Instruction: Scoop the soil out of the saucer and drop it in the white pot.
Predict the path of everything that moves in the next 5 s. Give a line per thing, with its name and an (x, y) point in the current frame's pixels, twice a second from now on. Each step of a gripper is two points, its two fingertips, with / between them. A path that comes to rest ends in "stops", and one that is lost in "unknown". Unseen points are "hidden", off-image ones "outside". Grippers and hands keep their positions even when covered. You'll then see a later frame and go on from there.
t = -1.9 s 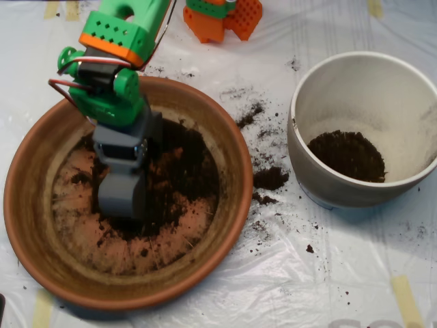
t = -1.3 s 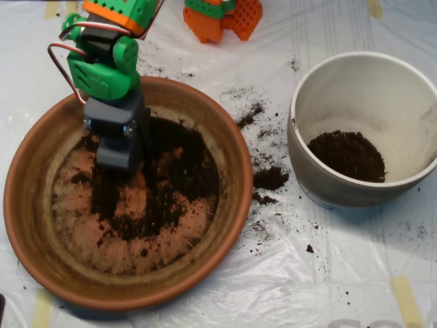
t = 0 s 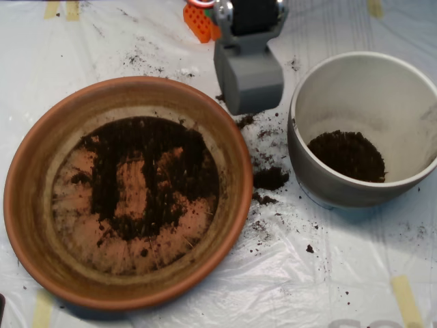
gripper: (251, 107)/(251, 107) (353, 96)/(355, 97) (368, 100)/(418, 118) (363, 97)/(425, 121) (250, 125)/(267, 166) (160, 144)/(134, 193) (139, 139)/(108, 196) (123, 156)/(100, 218) (106, 156)/(92, 203) (104, 155)/(94, 184) (124, 155)/(115, 176)

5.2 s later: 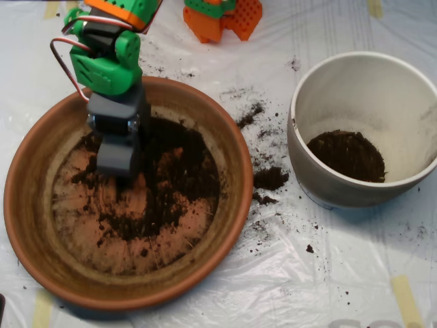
gripper: (129, 152)/(123, 168) (144, 144)/(144, 144) (194, 128)/(194, 128) (276, 96)/(276, 96) (366, 88)/(386, 99) (358, 90)/(399, 114) (297, 103)/(320, 136) (191, 137)/(179, 185) (187, 140)/(183, 186) (186, 156)/(191, 202) (183, 161)/(185, 172)

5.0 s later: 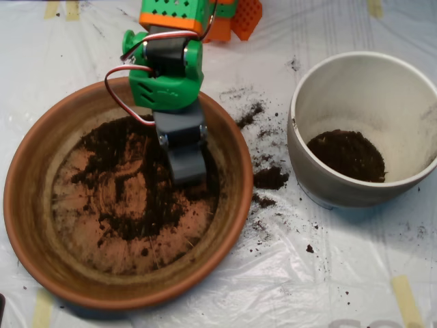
gripper: (182, 160)/(184, 171) (173, 145)/(173, 146) (227, 116)/(227, 116) (297, 87)/(297, 88) (358, 87)/(395, 107) (348, 99)/(397, 131) (285, 102)/(309, 140) (201, 137)/(202, 192) (162, 138)/(158, 200) (151, 147)/(156, 211) (157, 146)/(167, 222)

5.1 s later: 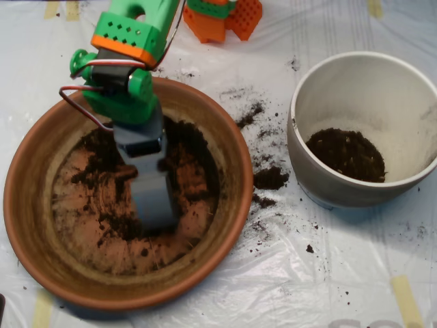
gripper: (152, 148)/(160, 226) (149, 154)/(158, 227) (141, 158)/(151, 226) (143, 161)/(155, 217) (144, 157)/(151, 185) (141, 151)/(147, 177) (131, 145)/(131, 145) (157, 143)/(157, 144) (222, 101)/(222, 102) (319, 76)/(319, 76) (339, 102)/(383, 123)

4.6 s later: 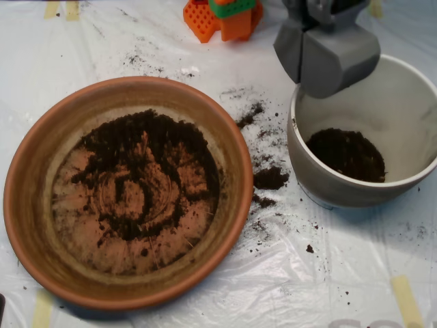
gripper: (329, 85)/(330, 85) (337, 106)/(380, 128) (283, 112)/(303, 137) (166, 129)/(148, 168) (159, 129)/(132, 185) (141, 136)/(95, 198) (113, 146)/(76, 176) (106, 150)/(100, 154) (142, 141)/(142, 141) (181, 133)/(180, 134) (276, 96)/(276, 97)

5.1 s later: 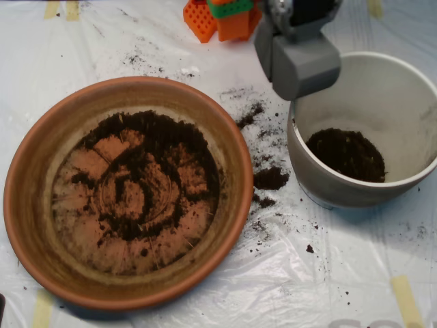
gripper: (299, 89)/(299, 89) (353, 98)/(393, 121) (353, 91)/(409, 125) (258, 93)/(286, 130) (175, 126)/(166, 185) (171, 134)/(161, 209) (157, 133)/(148, 212) (147, 144)/(139, 222) (143, 149)/(133, 236) (141, 154)/(136, 236) (150, 141)/(150, 211)

